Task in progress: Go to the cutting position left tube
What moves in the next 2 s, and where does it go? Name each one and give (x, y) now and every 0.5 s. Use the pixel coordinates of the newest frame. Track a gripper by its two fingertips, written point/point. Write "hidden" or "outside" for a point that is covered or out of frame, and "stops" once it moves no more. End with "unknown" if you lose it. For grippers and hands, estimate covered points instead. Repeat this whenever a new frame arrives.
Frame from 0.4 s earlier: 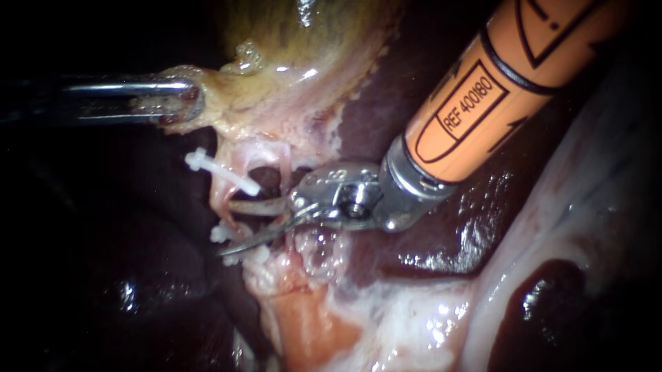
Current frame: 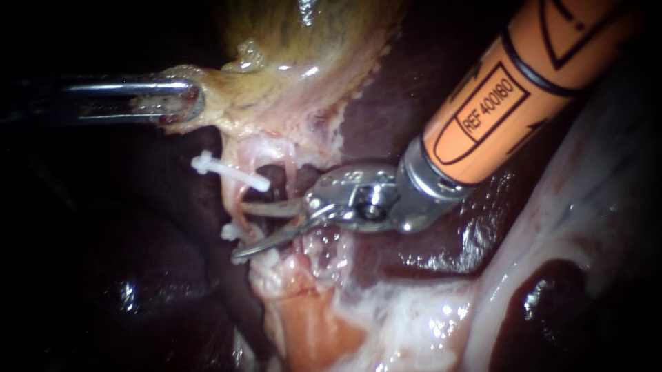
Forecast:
pink tube with white clips: (236, 196) (260, 195) (262, 193) (259, 197) (256, 200)
right gripper: (241, 207)/(233, 257) (273, 202)/(264, 247) (268, 193)/(237, 238) (232, 193)/(219, 241) (196, 193)/(201, 244)

